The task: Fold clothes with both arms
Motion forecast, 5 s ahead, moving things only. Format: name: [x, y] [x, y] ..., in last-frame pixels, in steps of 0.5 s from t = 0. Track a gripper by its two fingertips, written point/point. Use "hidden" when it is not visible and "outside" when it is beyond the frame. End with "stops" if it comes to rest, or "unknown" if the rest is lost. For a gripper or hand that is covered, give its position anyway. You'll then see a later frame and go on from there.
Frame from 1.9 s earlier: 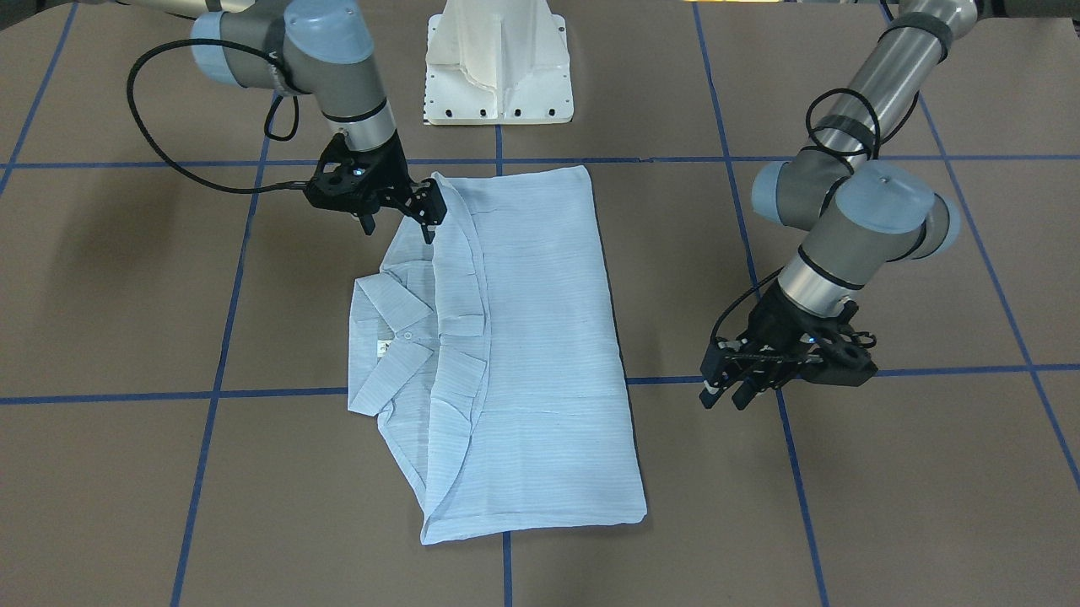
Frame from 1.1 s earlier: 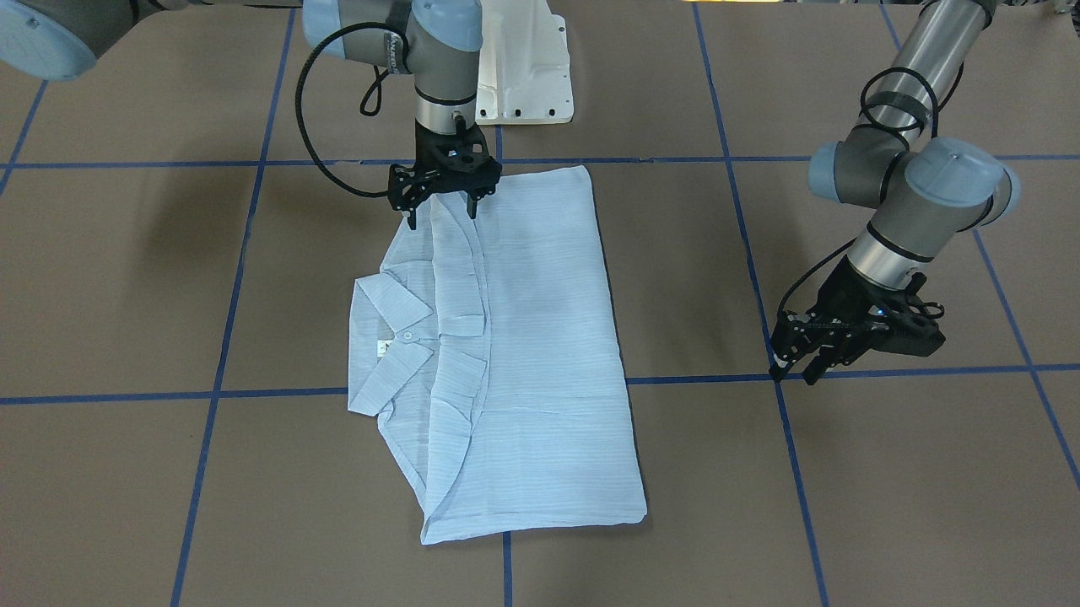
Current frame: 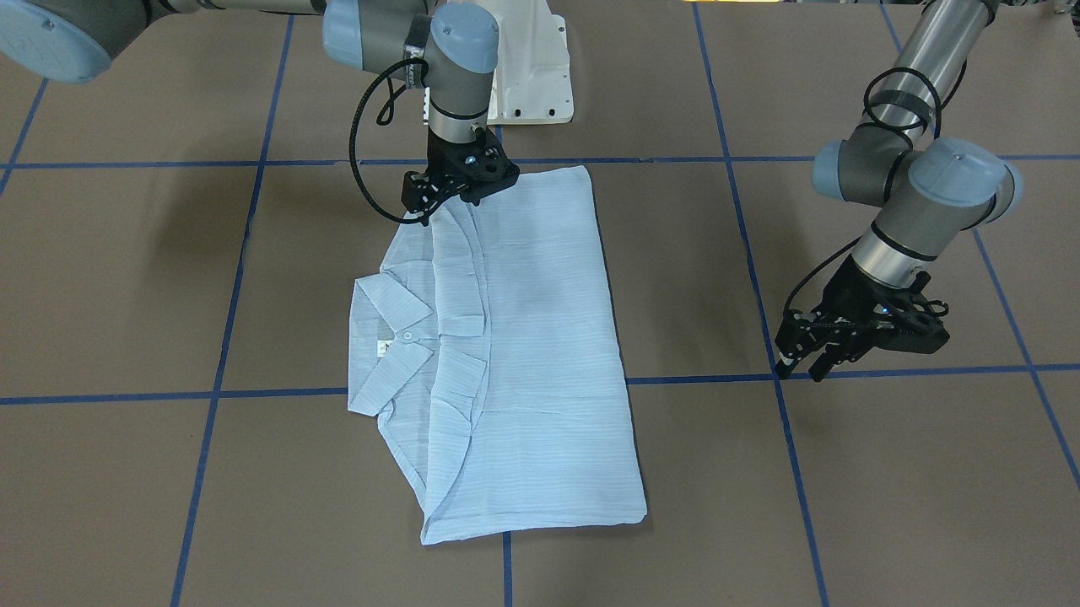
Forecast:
robot's right gripper: [472, 205]/[426, 224] [460, 208]/[413, 226] [410, 210]/[361, 228] [363, 200]/[311, 217] [396, 217]/[343, 235] [438, 248]/[386, 265] [425, 287]/[370, 304] [363, 308]/[304, 328] [369, 275]/[306, 289] [434, 220]/[380, 206] [450, 203]/[419, 176]

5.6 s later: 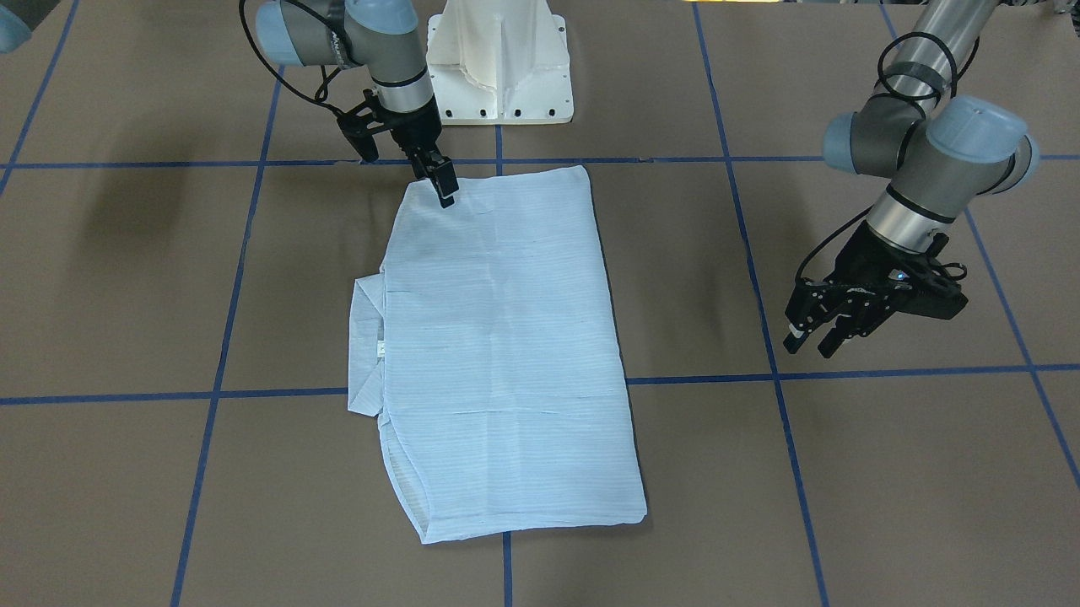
light blue shirt: [499, 359] [499, 359] [499, 359] [499, 359] [499, 359] [499, 359] [499, 359] [499, 359] [499, 358] [500, 366] [501, 387]
robot's left gripper: [821, 355]/[788, 351] [821, 355]/[788, 351] [821, 355]/[789, 350] [801, 341]/[772, 339] [691, 249]/[671, 252] [610, 195]/[591, 201] [588, 177]/[567, 184] [585, 177]/[567, 184] [573, 178]/[573, 179] [578, 189]/[578, 189] [603, 258]/[602, 258]
robot's right gripper: [448, 206]/[424, 179] [447, 207]/[426, 183] [440, 198]/[438, 196] [439, 193]/[439, 193] [438, 189]/[437, 189] [439, 188]/[439, 188] [440, 188]/[439, 187] [440, 188]/[440, 187] [442, 187]/[441, 186] [440, 192]/[439, 191] [434, 235]/[434, 234]

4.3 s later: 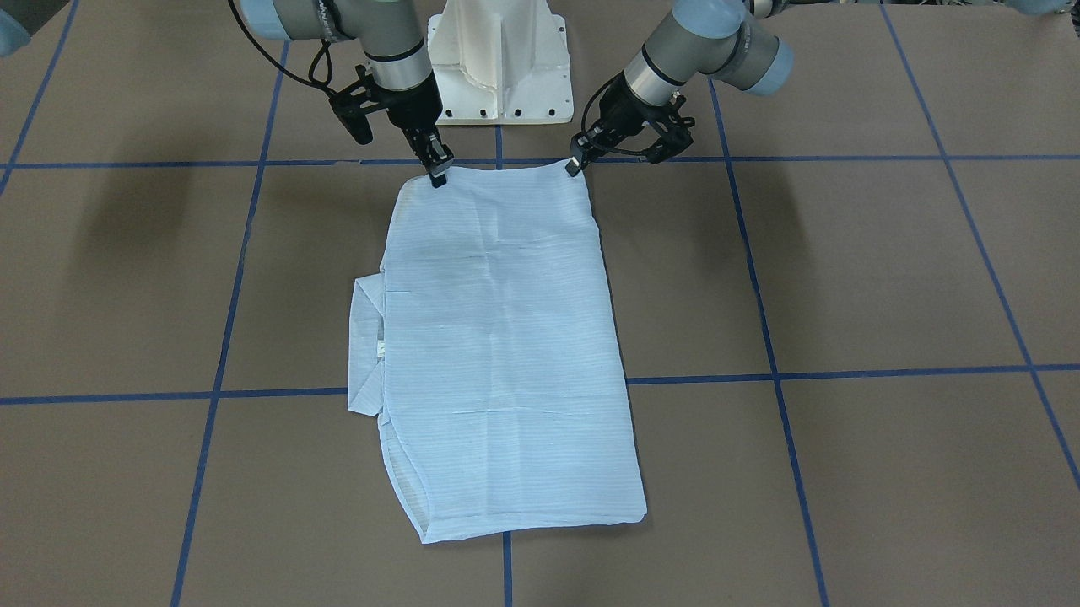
light blue shirt: [499, 357] [500, 378] [501, 399] [502, 413] [503, 425] stops
robot's left gripper: [570, 175]/[570, 176] [593, 226]/[592, 226] [614, 300]/[614, 300] [614, 382]/[613, 382] [621, 444]/[621, 444] [626, 470]/[626, 470] [630, 481]/[629, 481] [647, 489]/[642, 492] [675, 491]/[644, 505] [723, 452]/[690, 456] [872, 429]/[833, 420]
robot's right gripper: [440, 186]/[440, 186] [437, 209]/[436, 209] [438, 282]/[438, 281] [449, 376]/[448, 375] [440, 440]/[439, 439] [438, 458]/[437, 457] [442, 470]/[441, 469] [453, 487]/[443, 477] [469, 517]/[419, 472] [430, 466]/[375, 430] [296, 397]/[230, 380]

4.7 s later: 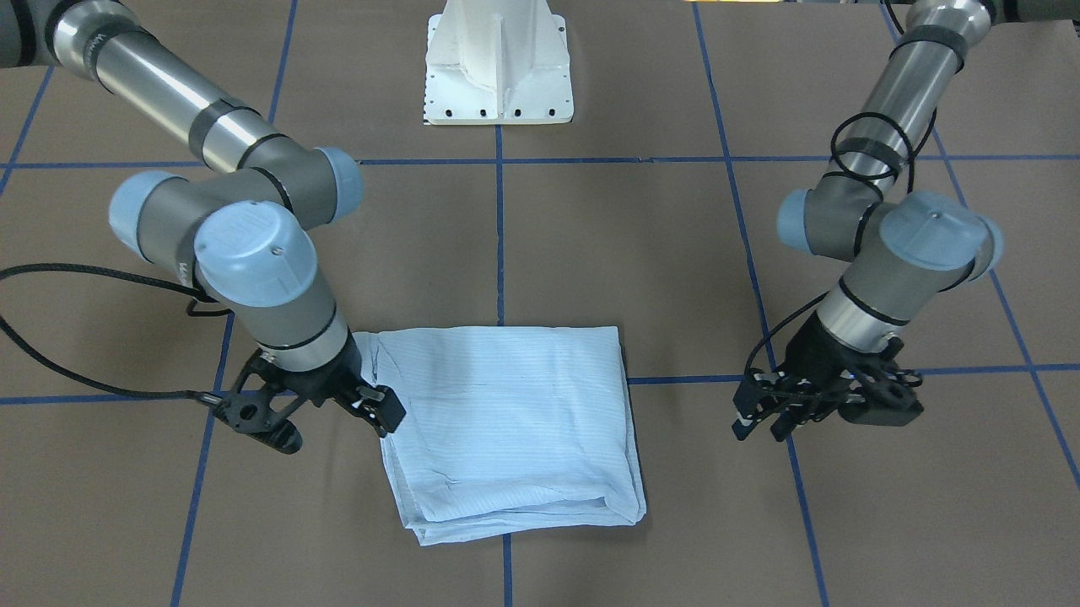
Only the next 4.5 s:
robot's left gripper: [774, 438]/[738, 436] [962, 419]/[917, 405] outside outside outside outside stops
robot's right gripper: [384, 431]/[325, 404] [222, 366]/[152, 354] [36, 294]/outside outside outside outside outside outside outside outside

